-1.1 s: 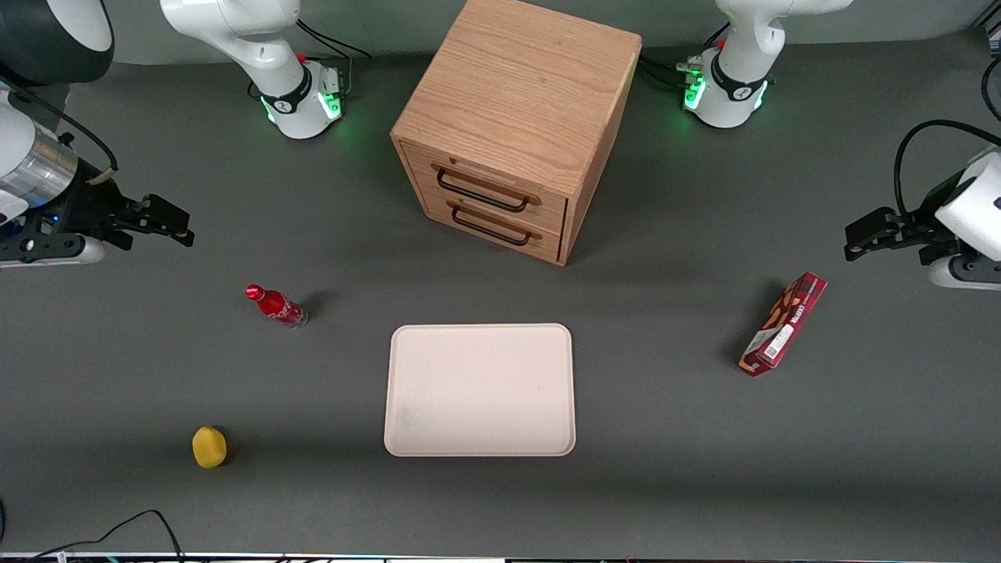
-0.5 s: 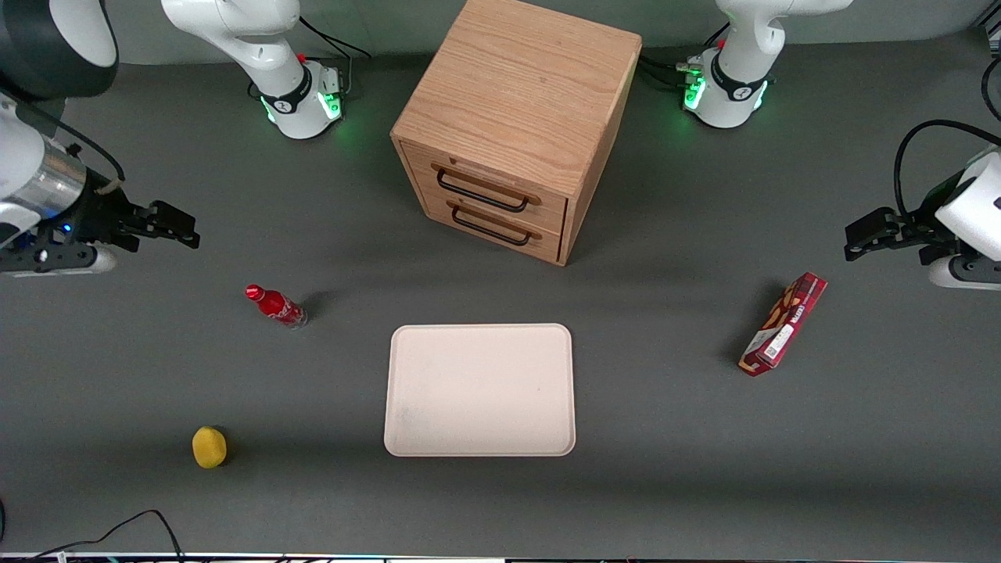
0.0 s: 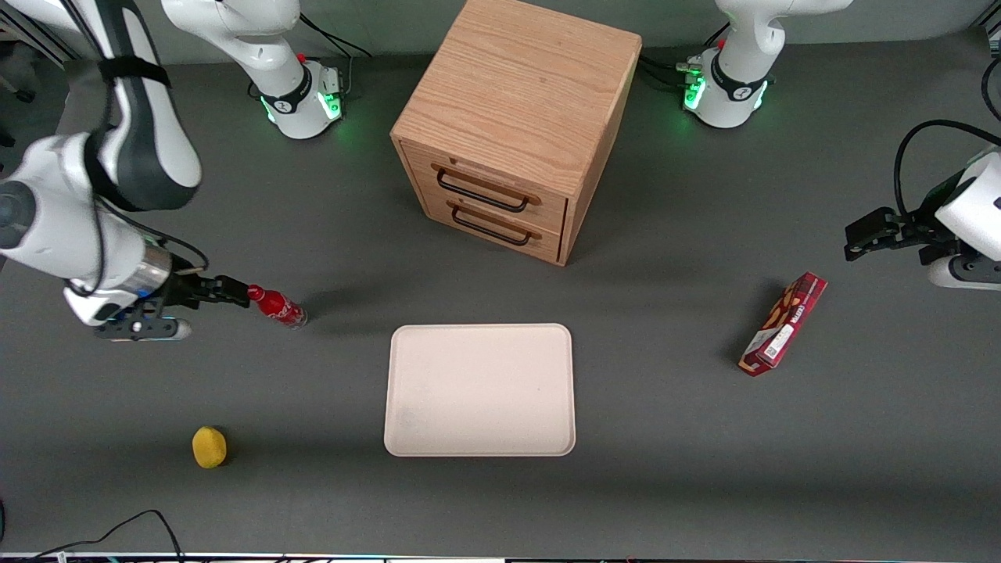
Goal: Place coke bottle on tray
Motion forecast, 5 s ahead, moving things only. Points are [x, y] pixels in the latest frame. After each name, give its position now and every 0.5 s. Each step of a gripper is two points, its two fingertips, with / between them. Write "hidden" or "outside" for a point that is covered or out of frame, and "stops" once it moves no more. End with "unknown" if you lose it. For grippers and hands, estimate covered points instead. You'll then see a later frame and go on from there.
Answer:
red coke bottle: [277, 306] [277, 306] [277, 306] [257, 301] [231, 294] [275, 326] [337, 368] [399, 409] [411, 418] stops
left gripper: [247, 286]/[249, 303] [289, 283]/[287, 300] [277, 276]/[276, 294] [248, 266]/[248, 286] [213, 255]/[216, 278] [264, 290]/[265, 311] [336, 336]/[334, 355] [408, 382]/[404, 398] [401, 372]/[397, 387] [375, 349]/[371, 363] [349, 325]/[345, 339]

